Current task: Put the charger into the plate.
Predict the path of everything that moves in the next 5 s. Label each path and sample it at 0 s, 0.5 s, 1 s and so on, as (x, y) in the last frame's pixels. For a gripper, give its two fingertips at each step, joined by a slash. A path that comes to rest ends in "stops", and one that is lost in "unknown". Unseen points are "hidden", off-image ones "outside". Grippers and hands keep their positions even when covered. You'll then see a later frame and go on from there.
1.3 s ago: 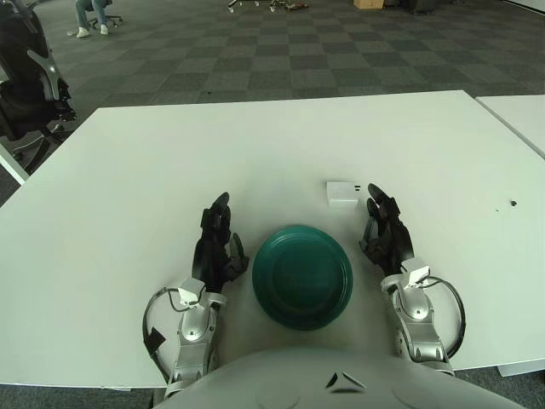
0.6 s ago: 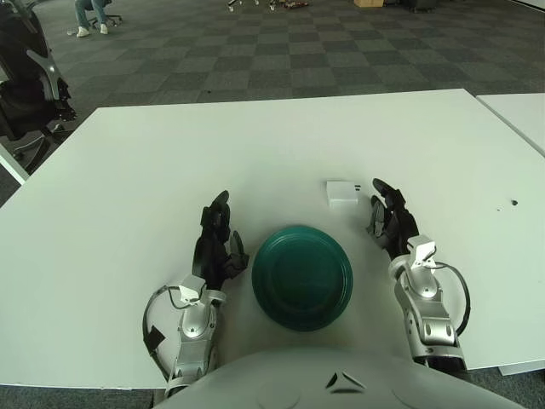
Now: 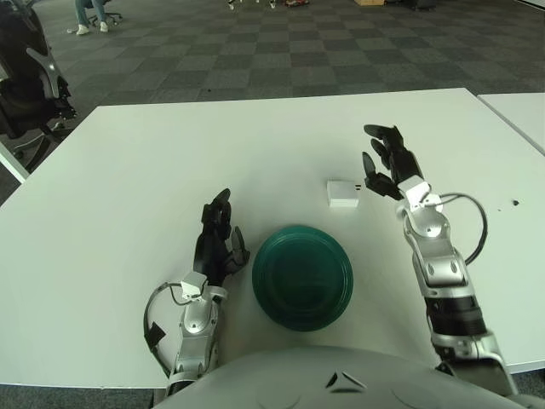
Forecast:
white charger: (342, 193) (342, 193) (342, 193) (342, 193) (342, 193) (344, 191) (346, 186) (351, 182) (357, 182) (360, 182) (347, 181)
right gripper: (364, 153)/(364, 127) (349, 172)/(346, 141) (335, 191)/(328, 155) (321, 210)/(309, 169) (328, 218)/(314, 177) (333, 212)/(322, 171) (335, 201)/(328, 165) (337, 195)/(336, 165) (339, 191)/(343, 168) (342, 191)/(347, 170) (333, 197)/(328, 172)

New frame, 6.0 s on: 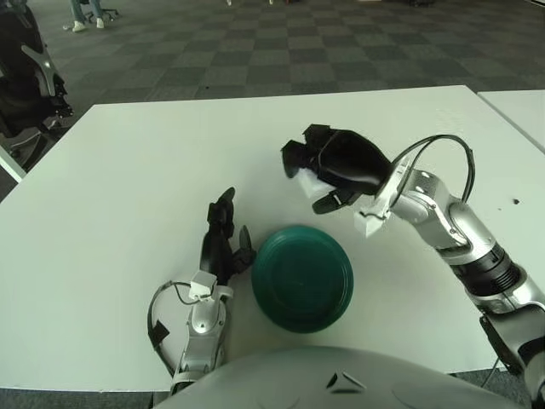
white charger: (319, 177) (307, 224) (295, 265) (306, 297) (301, 273) (301, 267) (302, 264) stops
right gripper: (313, 209)/(290, 176) (313, 257)/(273, 230) (309, 300)/(260, 277) (318, 337)/(269, 307) (314, 311)/(267, 285) (311, 307)/(268, 277) (308, 301)/(267, 267) (310, 298)/(262, 259) (318, 286)/(267, 245) (327, 253)/(292, 213) (336, 219)/(317, 181)

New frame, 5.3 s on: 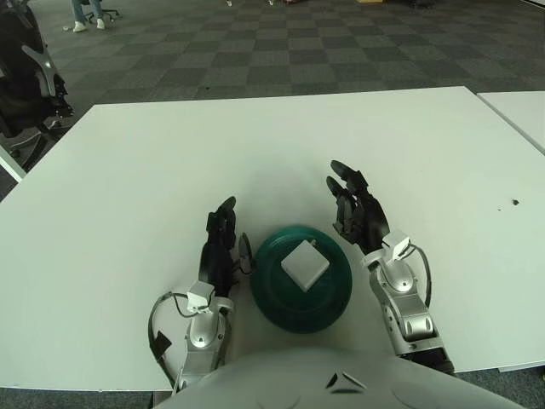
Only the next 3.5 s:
left gripper: (244, 233)/(233, 198) (241, 235)/(231, 198) (238, 237)/(229, 199) (234, 237)/(226, 198) (233, 234)/(225, 194) (232, 232)/(224, 193) (232, 231)/(221, 192) (232, 230)/(217, 192)
right gripper: (341, 199)/(332, 162) (351, 207)/(341, 173) (361, 214)/(351, 184) (369, 209)/(362, 178) (367, 206)/(361, 173) (369, 204)/(363, 172) (372, 203)/(367, 171) (376, 209)/(372, 176)

